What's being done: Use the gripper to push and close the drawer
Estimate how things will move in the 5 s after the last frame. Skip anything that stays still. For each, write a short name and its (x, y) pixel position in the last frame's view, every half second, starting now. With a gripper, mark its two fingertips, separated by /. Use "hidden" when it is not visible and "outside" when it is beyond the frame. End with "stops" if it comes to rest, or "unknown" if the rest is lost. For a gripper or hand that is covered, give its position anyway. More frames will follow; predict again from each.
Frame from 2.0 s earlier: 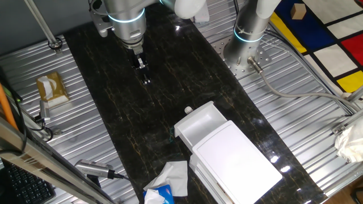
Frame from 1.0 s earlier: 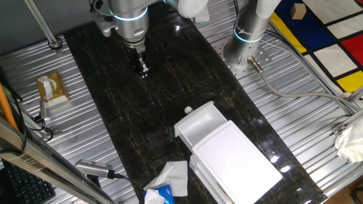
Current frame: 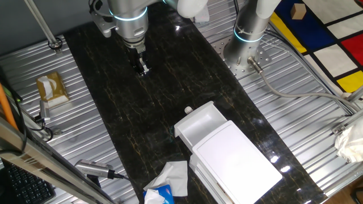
gripper: (140, 75)/(140, 75) (140, 75)/(140, 75) (140, 75)/(140, 75) (140, 75)/(140, 75) (140, 75)/(140, 75) (140, 75)/(140, 75) (141, 75)/(141, 75) (141, 75)/(141, 75) (141, 75)/(141, 75) (145, 78)/(145, 78) (150, 86)/(150, 86)

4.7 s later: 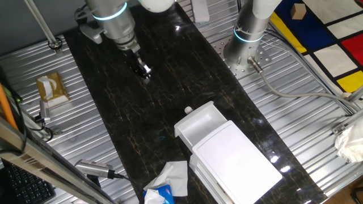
gripper: (147, 81)/(147, 81) (152, 90)/(152, 90) (160, 104)/(160, 104) (169, 116)/(169, 116) (171, 118)/(171, 118) (171, 119)/(171, 119) (171, 118)/(171, 118) (171, 119)/(171, 119) (171, 119)/(171, 119) (171, 119)/(171, 119) (175, 116)/(175, 116)

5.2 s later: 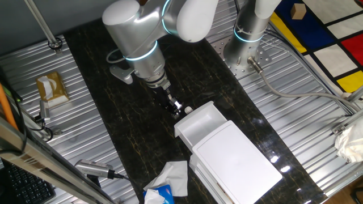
white plastic drawer: (212, 139) (212, 139) (214, 141) (220, 149) (229, 160) (234, 165) stops
gripper: (176, 116)/(176, 116) (179, 116)/(179, 116) (184, 121)/(184, 121) (192, 128)/(192, 128) (200, 137)/(200, 137) (202, 140)/(202, 140) (200, 138)/(200, 138) (198, 136)/(198, 136) (196, 133)/(196, 133) stops

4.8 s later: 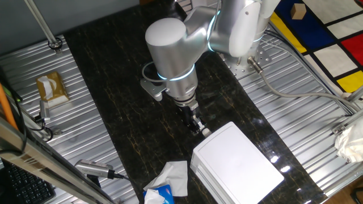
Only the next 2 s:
gripper: (195, 133)/(195, 133) (189, 129)/(189, 129) (179, 118)/(179, 118) stops

